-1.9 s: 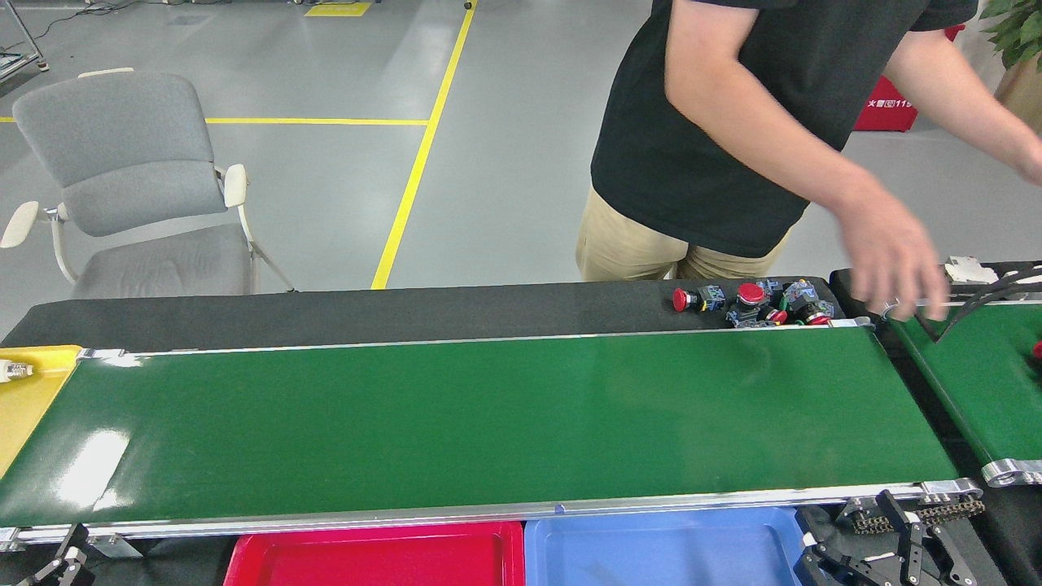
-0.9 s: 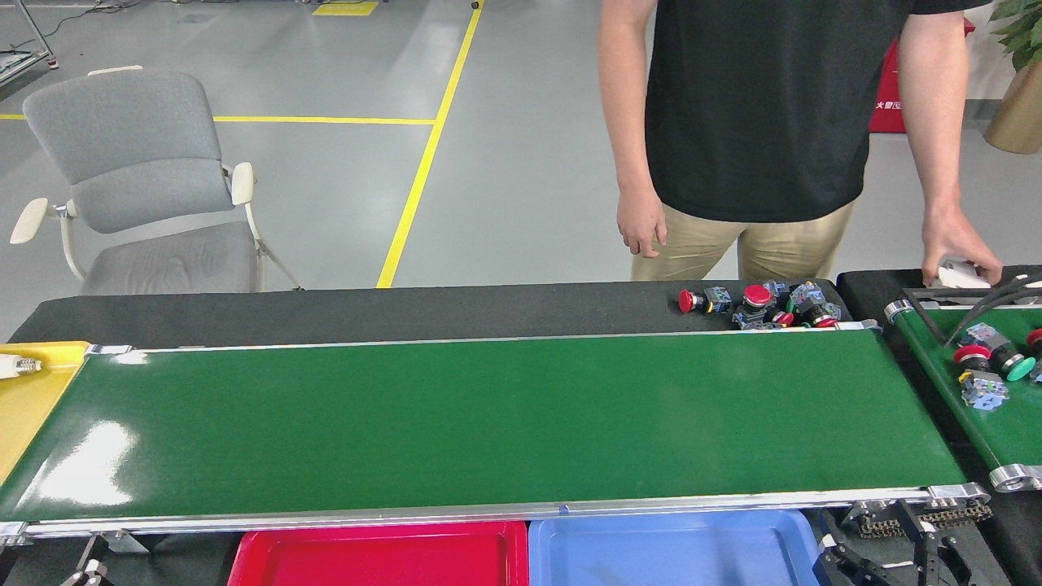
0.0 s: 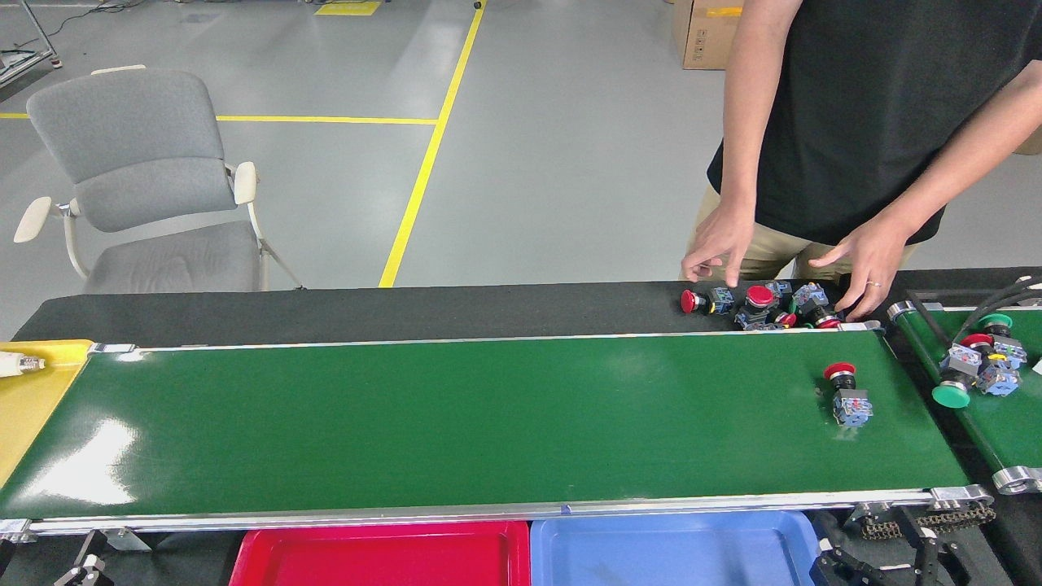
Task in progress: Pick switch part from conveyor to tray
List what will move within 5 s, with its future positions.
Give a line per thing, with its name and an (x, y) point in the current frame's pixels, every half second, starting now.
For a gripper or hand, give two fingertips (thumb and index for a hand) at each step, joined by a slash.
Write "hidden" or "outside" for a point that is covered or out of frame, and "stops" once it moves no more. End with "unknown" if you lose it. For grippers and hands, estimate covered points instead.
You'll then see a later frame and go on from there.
red push-button switch: (847, 396) (816, 397) (785, 399) (769, 401) (661, 449) (487, 523) hidden hidden hidden hidden hidden
green push-button switch: (957, 376) (849, 370) (823, 373) (799, 372) (775, 371) (749, 375) (716, 376) (686, 376) (655, 375) (612, 373) (572, 371)
red push-button switch: (990, 365) (954, 378) (912, 382) (876, 386) (849, 390) (822, 393) (787, 394) (757, 395) (724, 396) (618, 423) (445, 532)
green push-button switch: (1003, 342) (990, 358) (958, 365) (927, 373) (900, 380) (874, 386) (842, 386) (812, 387) (783, 387) (749, 384) (715, 382)
white circuit breaker: (1040, 366) (1033, 373) (1011, 389) (981, 408) (945, 427) (916, 438) (880, 440) (849, 441) (819, 437) (780, 431) (742, 430)
red push-button switch: (708, 301) (738, 286) (805, 265) (843, 254) hidden hidden (1030, 391) (963, 391) (894, 389) (838, 387) (804, 386)
red push-button switch: (778, 295) (778, 287) (804, 261) (819, 246) hidden (1028, 385) (1000, 405) (934, 425) (885, 434) (846, 432) (810, 430)
yellow push-button switch: (809, 298) (807, 306) (930, 251) (1000, 220) hidden hidden hidden (1031, 386) (1031, 388) (1017, 399) (972, 445)
green push-button switch: (804, 306) (823, 300) (934, 263) (998, 243) hidden hidden hidden hidden hidden (1029, 386) (1022, 399)
red push-button switch: (755, 308) (757, 308) (759, 311) (771, 314) (785, 318) (819, 303) (949, 254) hidden hidden hidden hidden
red push-button switch: (821, 316) (814, 316) (818, 318) (826, 321) (837, 326) (846, 330) (847, 331) (854, 333) (858, 333) (892, 307) hidden
green push-button switch: hidden hidden hidden hidden hidden hidden (802, 339) (808, 341) (816, 339) (848, 321) (1027, 269)
hand on the left: (731, 285)/(695, 278) (740, 294)/(717, 281) (814, 262)/(786, 271) (939, 273)/(921, 300) (951, 307)/(939, 335) (838, 289)/(807, 306) (952, 249)/(925, 267) (949, 259)/(929, 276) (893, 301)/(864, 312) (865, 310)/(828, 324) (1033, 242)/(1008, 269)
hand on the right: (811, 264)/(838, 309) (802, 293)/(823, 319) (925, 238)/(941, 260) (995, 207)/(1008, 226) outside outside outside outside outside (885, 284)/(911, 323) outside
robot's left gripper: (14, 548)/(98, 540) (20, 543)/(103, 537) (20, 529)/(103, 523) (39, 514)/(119, 510) (44, 512)/(124, 509) (65, 495)/(143, 495) (67, 500)/(144, 499) (71, 499)/(148, 499) (72, 495)/(149, 496) (72, 494)/(148, 495) (124, 432)/(197, 443)
robot's right gripper: (900, 511)/(825, 518) (909, 512)/(831, 517) (850, 444)/(777, 445) (783, 397)/(758, 396) (738, 396)/(735, 397) (479, 509)/(441, 584) (818, 521)/(746, 526) (790, 439)/(716, 435) (756, 391)/(700, 388) (670, 388)/(663, 389) (473, 499)/(423, 569)

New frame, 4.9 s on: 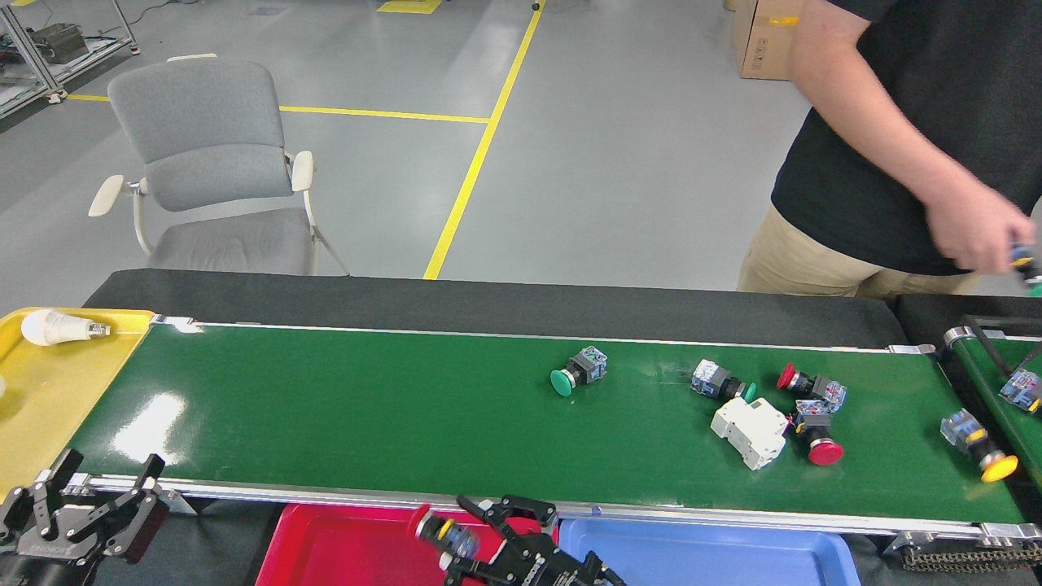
green push-button switch: (578, 371) (530, 370) (487, 370) (452, 368) (421, 370) (411, 410) (417, 453) hidden hidden hidden hidden
green push-button switch: (721, 383) (670, 378) (626, 376) (589, 373) (553, 374) (525, 375) (501, 376) (471, 375) (441, 372) (406, 370) (372, 369)
white circuit breaker: (749, 431) (696, 424) (650, 419) (608, 415) (611, 426) (704, 507) (795, 584) hidden hidden hidden hidden
red push-button switch: (811, 387) (759, 380) (713, 374) (676, 363) (641, 359) (615, 360) (592, 363) (564, 362) (534, 361) (498, 359) (463, 357)
red push-button switch: (817, 431) (761, 424) (715, 418) (672, 401) (634, 396) (606, 398) (581, 400) (550, 400) (519, 398) (481, 395) (445, 393)
yellow push-button switch: (979, 446) (922, 438) (873, 431) (831, 428) (791, 426) (762, 430) (737, 436) (704, 438) (669, 437) (637, 424) (611, 407)
green push-button switch: (1031, 396) (960, 425) (907, 421) (863, 419) (824, 416) (795, 421) (770, 427) (738, 427) (702, 422) (661, 408) (630, 398)
red push-button switch: hidden hidden (1006, 381) (925, 399) (866, 407) (835, 414) (812, 422) (781, 424) (748, 424) (717, 410) (690, 398)
white circuit breaker: hidden hidden (1034, 363) (1008, 373) (956, 381) (921, 395) (900, 409) (872, 413) (840, 414) (800, 411) (761, 408)
red push-button switch: hidden hidden hidden hidden (1037, 329) (1036, 336) (1032, 355) (1033, 397) (1018, 453) (946, 469) (891, 465)
green push-button switch: (1027, 269) hidden hidden hidden hidden hidden hidden hidden (1019, 395) (962, 413) (904, 419)
hand on the left: (1032, 243)/(1005, 270) (1040, 236)/(1034, 259) (815, 254)/(799, 268) (749, 261)/(732, 270) (735, 258)/(719, 266) (742, 264)/(726, 273) (760, 276)/(746, 286) (766, 280)/(750, 289) (770, 282)/(753, 291) (766, 282)/(751, 291) (762, 282)/(747, 290)
hand on the right: outside outside (952, 254)/(959, 269) (942, 260)/(947, 271) (929, 266)/(936, 274) (937, 271)/(940, 279) (959, 275)/(959, 286) (968, 280)/(971, 290) (970, 286)/(975, 294) (961, 286)/(967, 294) (954, 286)/(962, 292)
robot's left gripper: (91, 448)/(167, 455) (334, 383)/(391, 417) (400, 370)/(452, 399) (409, 365)/(460, 391) (417, 365)/(435, 372) (422, 379)/(425, 381) (415, 521)/outside (208, 475)/(279, 496) (187, 476)/(260, 491) (311, 383)/(368, 401) (328, 371)/(382, 387)
robot's right gripper: (479, 494)/(428, 563) (720, 489)/(649, 504) (729, 457)/(659, 468) (642, 407)/(589, 420) (593, 399)/(589, 401) (775, 513)/(726, 544) (883, 533)/(808, 535) (784, 471)/(714, 485) (708, 442)/(643, 458) (703, 420)/(639, 436) (616, 391)/(608, 393)

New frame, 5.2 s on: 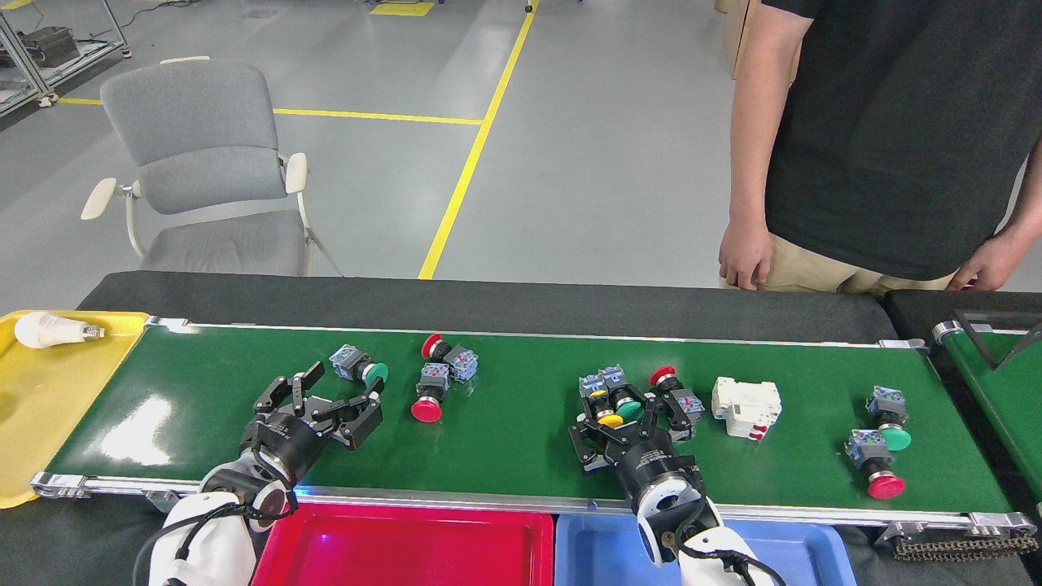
green push-button switch: (358, 368) (315, 366) (292, 375) (363, 468) (411, 541) (388, 579) (378, 581) (360, 583) (358, 582) (366, 581) (399, 575)
red push-button switch: (449, 356) (392, 361) (354, 355) (358, 356) (359, 346) (342, 341) (298, 344) (243, 353) (207, 354) (186, 349) (203, 326)
red push-button switch: (430, 392) (377, 399) (352, 391) (415, 400) (411, 397) (389, 392) (343, 393) (287, 400) (258, 399) (248, 390) (303, 366)
yellow push-button switch: (601, 402) (455, 511) (430, 583) (437, 584) (452, 583) (461, 581) (453, 583) hidden hidden (436, 584) (460, 583)
green push-button switch: (620, 394) (469, 486) (422, 541) (429, 542) (451, 535) (464, 532) (449, 535) (427, 539) (425, 538) (430, 535) (458, 527)
red push-button switch: (677, 396) (614, 397) (566, 396) (539, 399) (533, 399) (509, 396) (465, 396) (410, 399) (372, 398) (345, 395) (346, 380)
white circuit breaker: (746, 407) (685, 399) (636, 397) (610, 401) (605, 404) (580, 403) (535, 402) (480, 403) (441, 402) (413, 399) (414, 389)
red push-button switch: (874, 464) (809, 449) (758, 445) (731, 451) (725, 462) (648, 483) (525, 542) hidden hidden (488, 584) (511, 583)
green push-button switch: (889, 418) (824, 404) (773, 399) (750, 404) (747, 417) (731, 418) (685, 413) (628, 407) (589, 405) (560, 405) (564, 414)
hand on the left: (764, 282)/(747, 290) (732, 270)/(716, 280) (717, 266)/(704, 277) (727, 270)/(714, 280) (765, 279)/(751, 290) (779, 284)/(764, 295) (767, 282)/(754, 292) (743, 275)/(730, 285) (737, 273)/(724, 283) (744, 276)/(731, 286) (788, 287)/(775, 297)
hand on the right: (954, 285)/(962, 291) (914, 272)/(926, 278) (895, 265)/(906, 272) (907, 267)/(918, 276) (950, 285)/(962, 293) (970, 295)/(984, 302) (956, 289)/(969, 296) (926, 277)/(938, 283) (918, 274)/(930, 281) (926, 279)/(939, 285) (981, 301)/(996, 307)
robot's left gripper: (327, 371)/(381, 386) (301, 371)/(357, 378) (293, 371)/(306, 370) (368, 465)/(379, 473) (376, 485)/(422, 539) (216, 483)/(285, 497) (237, 420)/(304, 434) (247, 414)/(311, 423) (239, 392)/(300, 392) (251, 384)/(260, 383) (343, 407)/(384, 435)
robot's right gripper: (609, 393)/(605, 394) (477, 478)/(430, 544) (553, 477)/(497, 532) (792, 517)/(714, 516) (758, 454)/(722, 453) (680, 461)/(676, 462) (548, 509)/(498, 574) (793, 514)/(718, 517) (746, 464)/(673, 473) (602, 402)/(540, 425) (590, 398)/(584, 400)

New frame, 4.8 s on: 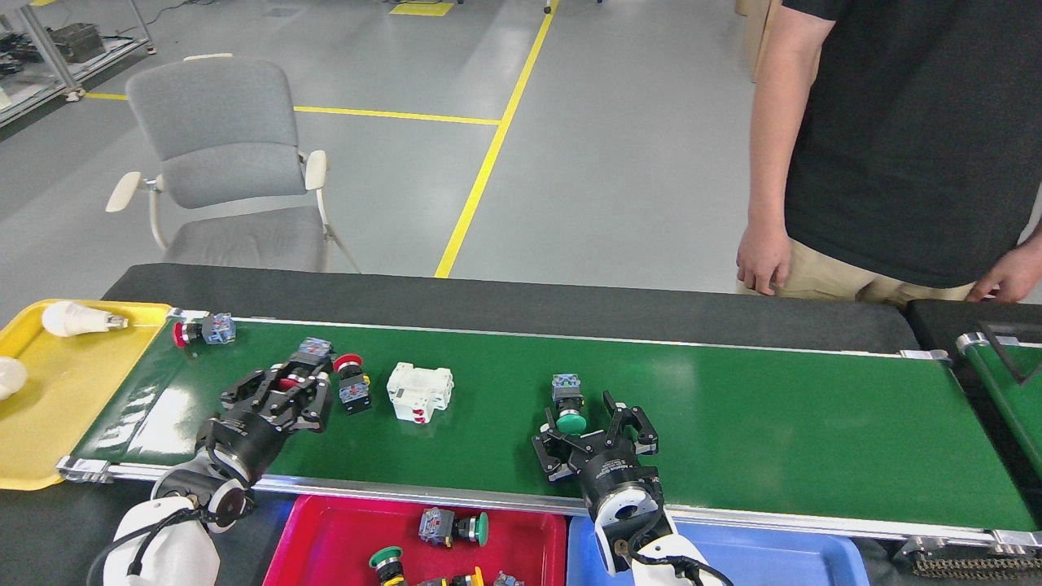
green push-button switch: (391, 575) (413, 576) (422, 576) (392, 581) hidden hidden hidden (370, 584) stops
white circuit breaker: hidden hidden hidden hidden (748, 579) (728, 573) (745, 577) (765, 582) stops
red push-button switch: (205, 330) (198, 319) (175, 316) (74, 366) (3, 409) hidden (1, 414) (20, 397) stops
red push-button switch: (303, 366) hidden (350, 547) (314, 565) (267, 584) hidden (258, 584) (291, 580) (303, 575) stops
green push-button switch: (454, 527) (463, 526) (464, 526) (430, 534) (391, 549) (370, 558) (389, 550) (406, 546) stops
red push-button switch: (352, 383) (337, 376) (310, 371) (227, 392) (123, 427) (47, 452) (132, 449) (256, 552) (251, 579) hidden hidden
white circuit breaker: (420, 391) (403, 385) (373, 381) (294, 396) (198, 423) (141, 420) (176, 405) (187, 395) (154, 395) (120, 396) (85, 397)
green push-button switch: (568, 404) (557, 431) (480, 558) (443, 565) (408, 577) (391, 583) (405, 578) (422, 575) stops
hand on the left: (780, 285)/(767, 295) (802, 290)/(788, 300) (809, 291)/(795, 301) (757, 278)/(744, 288) (693, 263)/(680, 273) (658, 259)/(647, 269) (682, 261)/(671, 271) (711, 265)/(698, 276) stops
hand on the right: (970, 296)/(985, 303) (999, 309)/(1014, 315) (1006, 311)/(1022, 319) (942, 282)/(955, 289) (865, 252)/(878, 258) (824, 243)/(839, 249) (852, 250)/(865, 256) (887, 263)/(900, 268) stops
robot's left gripper: (318, 364)/(325, 365) (361, 469)/(409, 514) (220, 460)/(286, 476) (161, 459)/(232, 465) (100, 459)/(175, 453) (55, 450)/(76, 445) (159, 445)/(164, 446) (233, 542)/(293, 577) (200, 545)/(265, 573) (106, 489)/(186, 491) (68, 499)/(150, 496)
robot's right gripper: (591, 397)/(565, 404) (577, 395)/(575, 396) (529, 478)/(474, 534) (744, 443)/(671, 454) (876, 466)/(799, 464) (852, 467)/(778, 471) (873, 466)/(798, 469) (892, 457)/(814, 459) (864, 461)/(790, 468) (836, 487)/(766, 490) (843, 486)/(772, 491)

